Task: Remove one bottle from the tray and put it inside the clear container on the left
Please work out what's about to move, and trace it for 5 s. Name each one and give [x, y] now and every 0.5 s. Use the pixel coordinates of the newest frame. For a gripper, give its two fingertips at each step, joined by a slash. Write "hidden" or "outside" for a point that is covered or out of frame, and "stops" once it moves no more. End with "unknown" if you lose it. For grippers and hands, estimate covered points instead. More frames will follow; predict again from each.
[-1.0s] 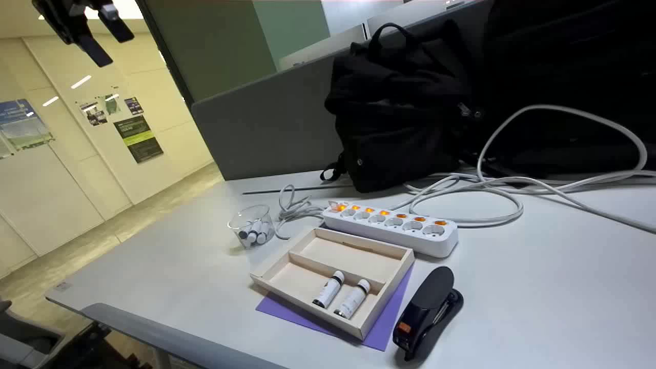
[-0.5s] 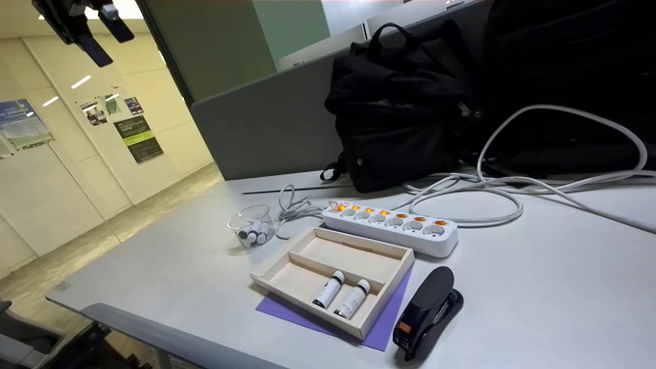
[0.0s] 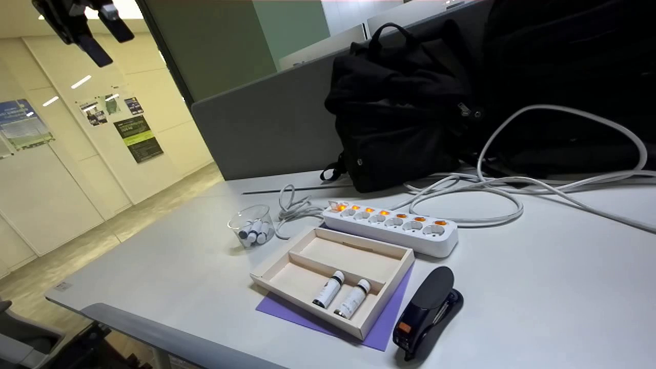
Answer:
white bottle with dark cap: [329, 289] [329, 289] [329, 289] [329, 289] [329, 289] [329, 289] [329, 289] [329, 289] [329, 289] [324, 288] [306, 273]
black robot gripper: [106, 64]/[127, 39] [106, 64]/[127, 39] [106, 64]/[127, 39] [138, 66]/[162, 43] [227, 114]/[269, 108] [248, 140]/[295, 144] [251, 167]/[299, 177] [272, 211]/[315, 220] [293, 255]/[332, 263] [308, 283]/[339, 289] [304, 268]/[322, 271]

